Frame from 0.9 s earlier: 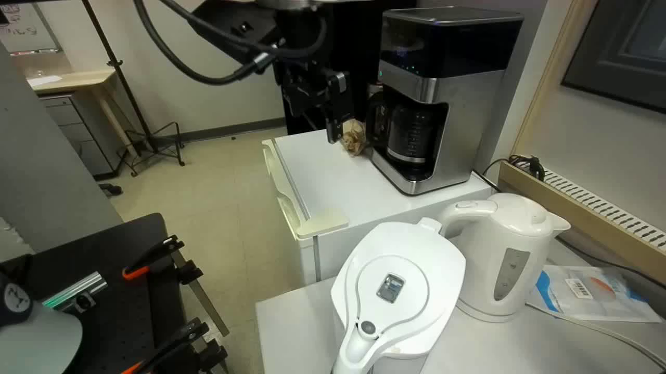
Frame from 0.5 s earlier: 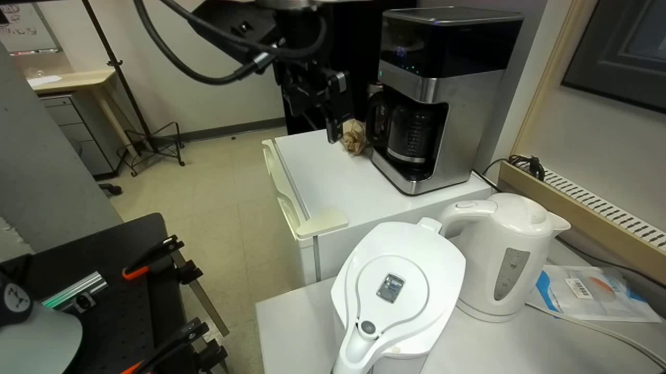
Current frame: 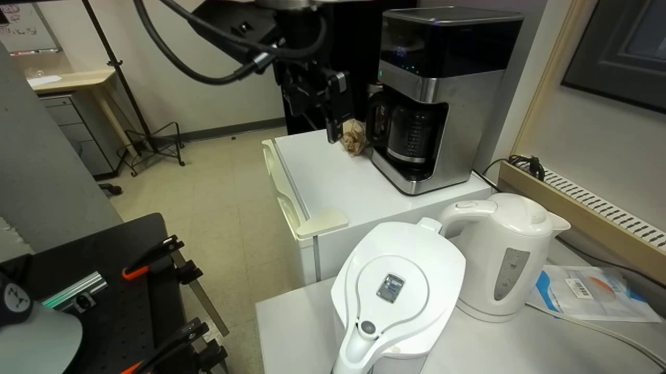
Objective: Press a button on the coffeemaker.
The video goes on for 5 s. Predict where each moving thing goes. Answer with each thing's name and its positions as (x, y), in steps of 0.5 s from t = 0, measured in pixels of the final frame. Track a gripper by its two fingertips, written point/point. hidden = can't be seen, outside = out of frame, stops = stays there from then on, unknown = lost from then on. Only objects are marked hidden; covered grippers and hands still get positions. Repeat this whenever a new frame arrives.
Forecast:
gripper: (335, 141)/(301, 118) (335, 141)/(301, 118) (335, 138)/(301, 116) (344, 112)/(311, 98) (357, 100)/(338, 96) (373, 89)/(372, 89) (384, 82)/(384, 82) (396, 78)/(395, 78) (405, 80)/(405, 80) stops

